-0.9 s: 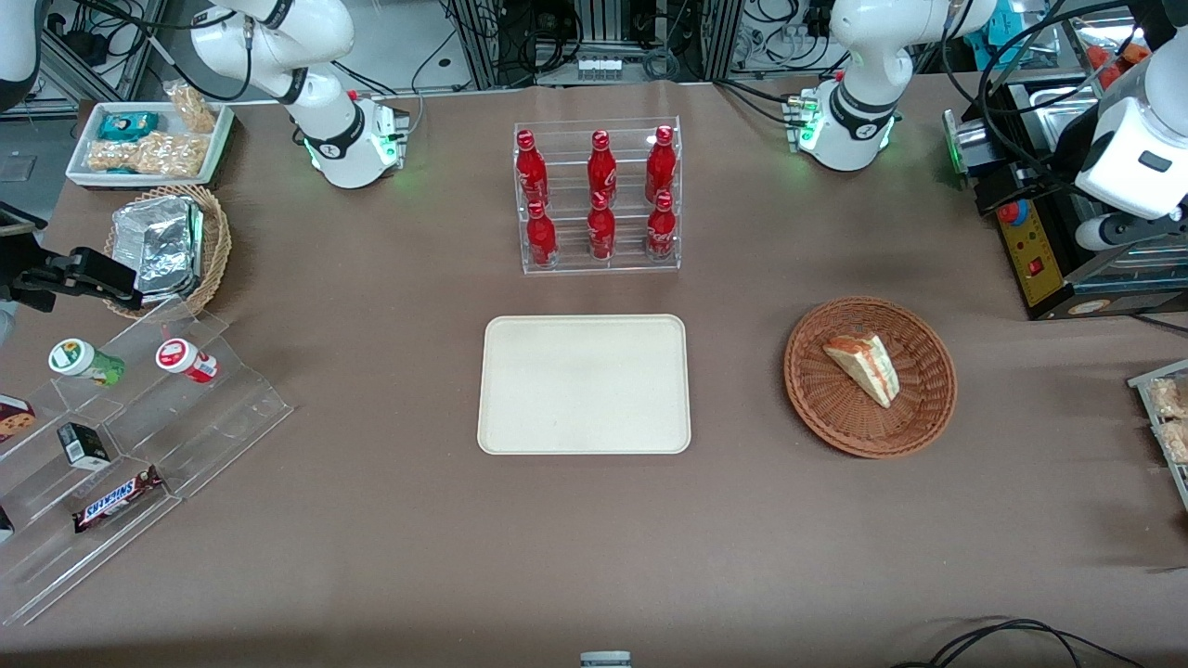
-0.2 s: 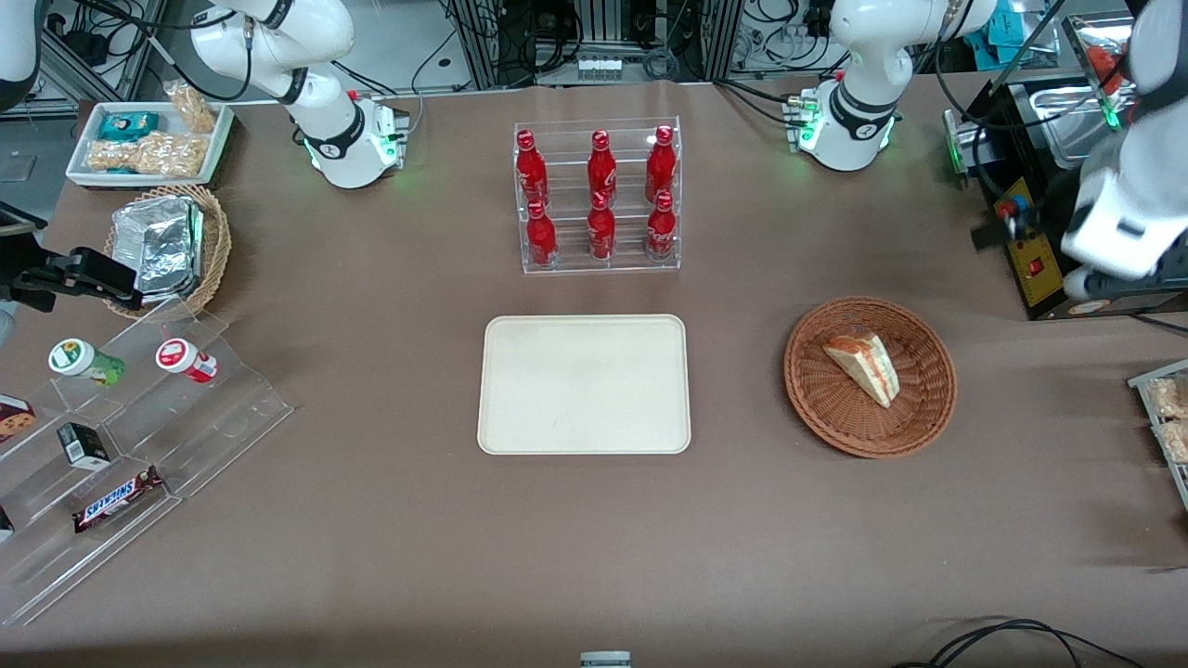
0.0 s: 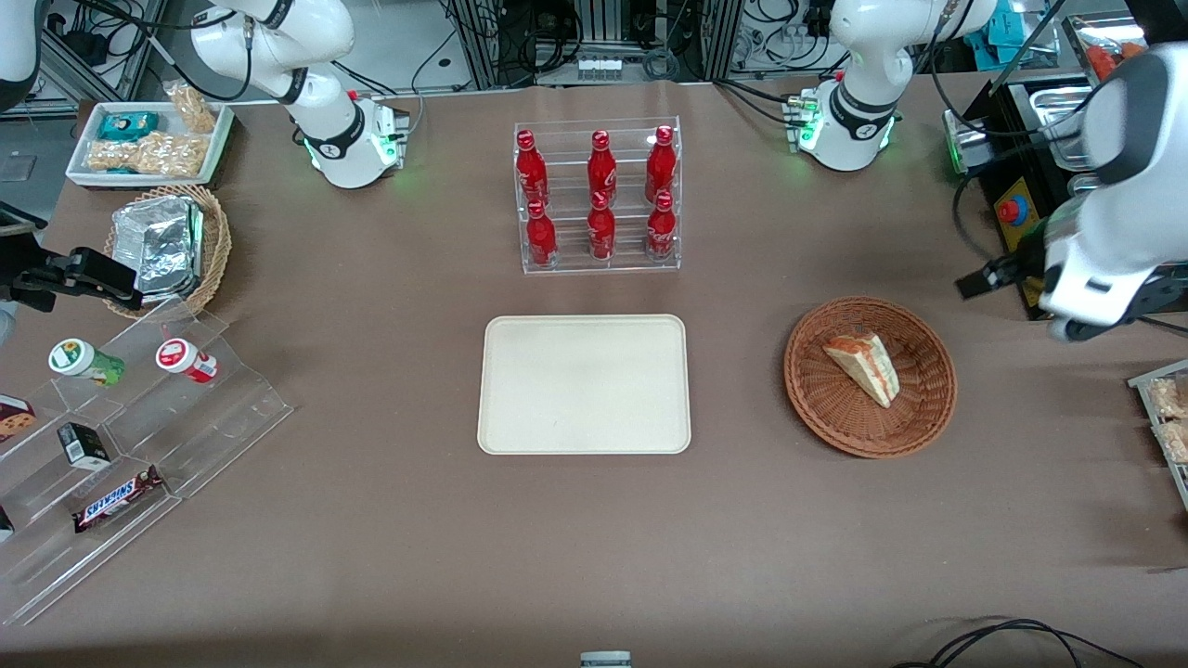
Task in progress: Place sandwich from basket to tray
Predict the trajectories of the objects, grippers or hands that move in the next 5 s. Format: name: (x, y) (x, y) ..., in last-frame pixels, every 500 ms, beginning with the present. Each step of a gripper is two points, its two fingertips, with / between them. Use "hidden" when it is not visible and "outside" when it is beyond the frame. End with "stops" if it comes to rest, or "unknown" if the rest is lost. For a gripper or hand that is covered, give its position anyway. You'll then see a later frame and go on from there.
triangular sandwich: (865, 367) (865, 367) (865, 367) (865, 367) (865, 367) (865, 369) (879, 369) (802, 359) (686, 359) (626, 367) (612, 367)
gripper: (962, 287)/(1021, 258) (910, 336)/(944, 295) (882, 351)/(909, 309) (869, 365)/(894, 324) (864, 374)/(889, 333) (851, 371)/(872, 338) (875, 363)/(883, 351) (810, 336)/(817, 332) (670, 333)/(677, 331) (602, 342)/(609, 341) (575, 356)/(608, 350)

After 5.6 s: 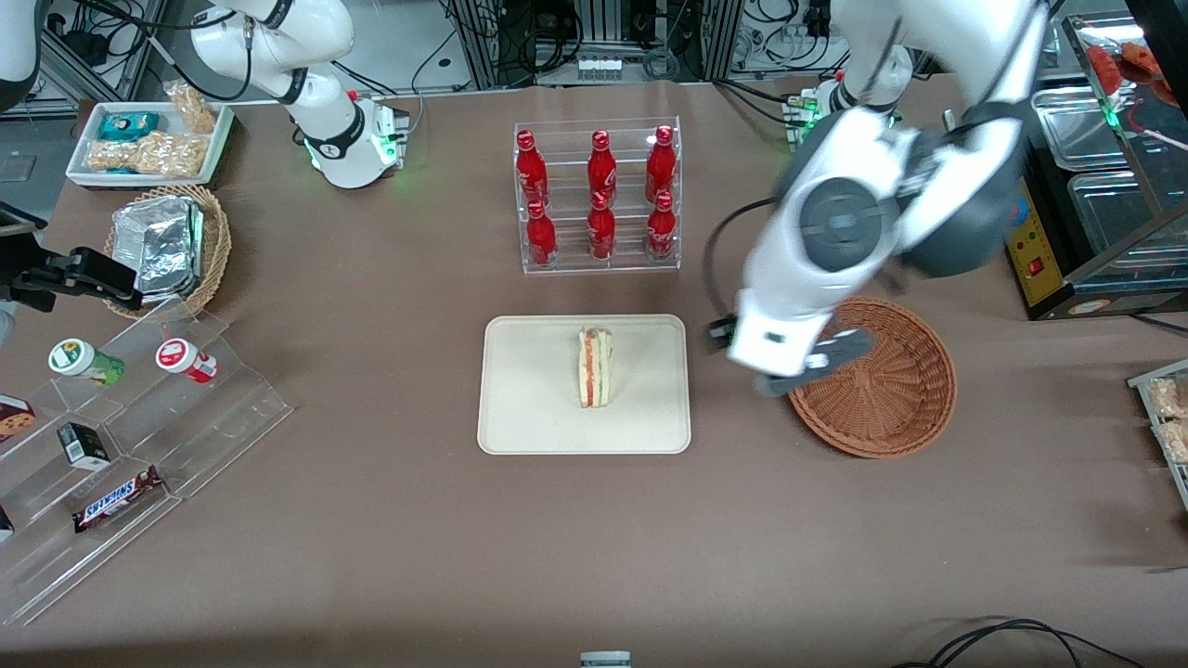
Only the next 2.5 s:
gripper: (722, 345)/(780, 316) (935, 285)/(1004, 256) (974, 214)/(1056, 205) (987, 201)/(1071, 192) (985, 184)/(1068, 176) (989, 187)/(1072, 177)

